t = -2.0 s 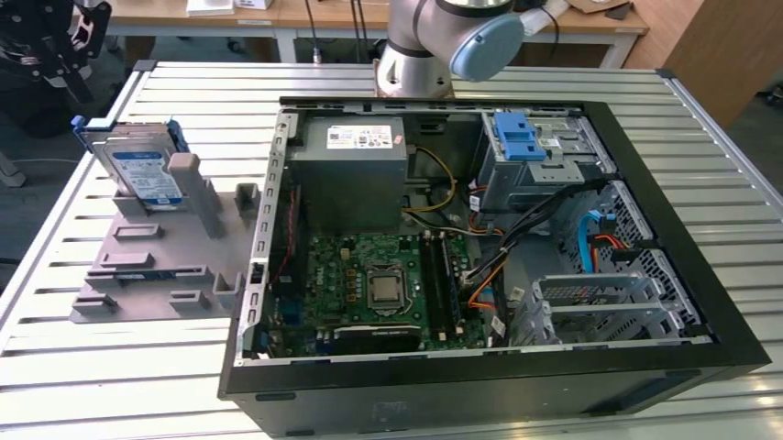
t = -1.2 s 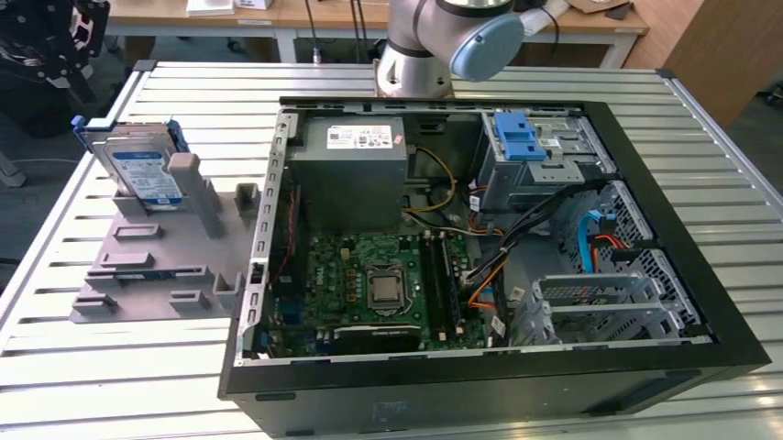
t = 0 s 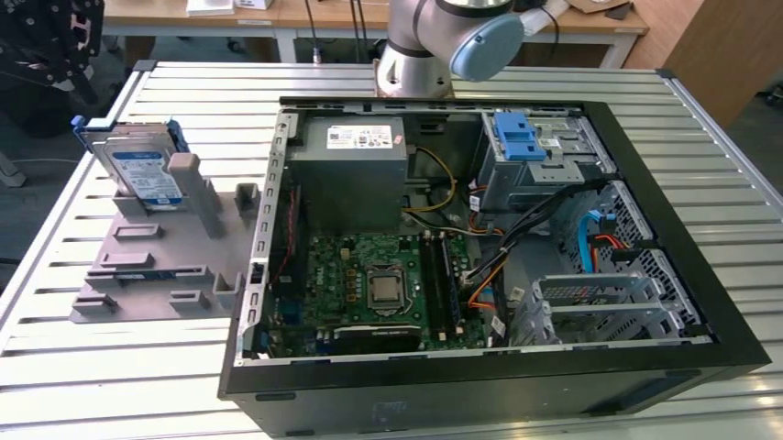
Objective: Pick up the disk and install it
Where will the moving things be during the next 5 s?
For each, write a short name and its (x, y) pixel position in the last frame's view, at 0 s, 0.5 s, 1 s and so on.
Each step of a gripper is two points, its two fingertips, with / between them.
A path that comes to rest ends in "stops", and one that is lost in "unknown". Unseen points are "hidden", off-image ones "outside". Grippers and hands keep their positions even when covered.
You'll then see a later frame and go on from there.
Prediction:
gripper: (91, 107)/(90, 108) (91, 108)/(91, 109) (91, 109)/(91, 109) (90, 110)/(90, 110) (90, 110)/(89, 111) (90, 109)/(89, 112) (95, 103)/(84, 118) (101, 100)/(84, 124) stops

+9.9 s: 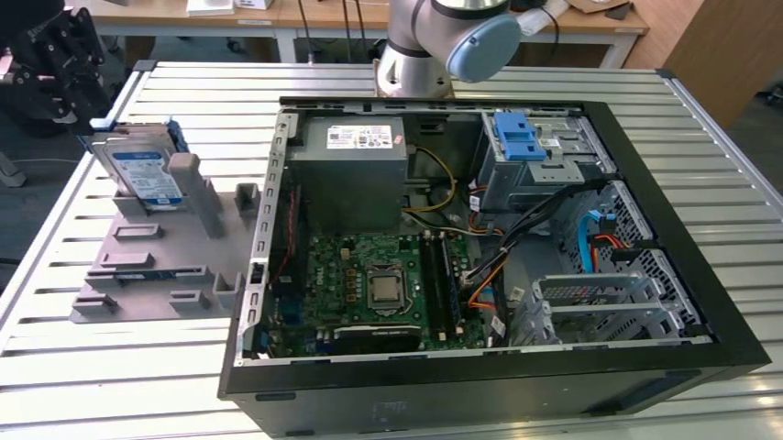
gripper: (105, 114)/(88, 139) (105, 114)/(88, 139) (105, 114)/(87, 139) (105, 115)/(88, 140) (107, 117)/(89, 142) (109, 117)/(92, 141) (108, 118)/(92, 143) (109, 121)/(93, 145) (109, 123)/(94, 147) stops

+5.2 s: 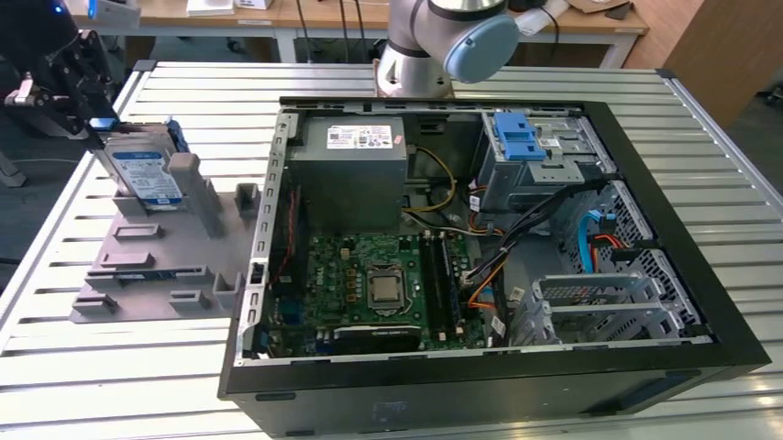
gripper: (112, 128)/(98, 153) (113, 133)/(102, 153) (114, 134)/(103, 154) (115, 136)/(105, 155) (116, 138)/(106, 157) (116, 138)/(106, 158) (117, 136)/(105, 160) (119, 139)/(107, 163) (120, 141)/(108, 165) stops

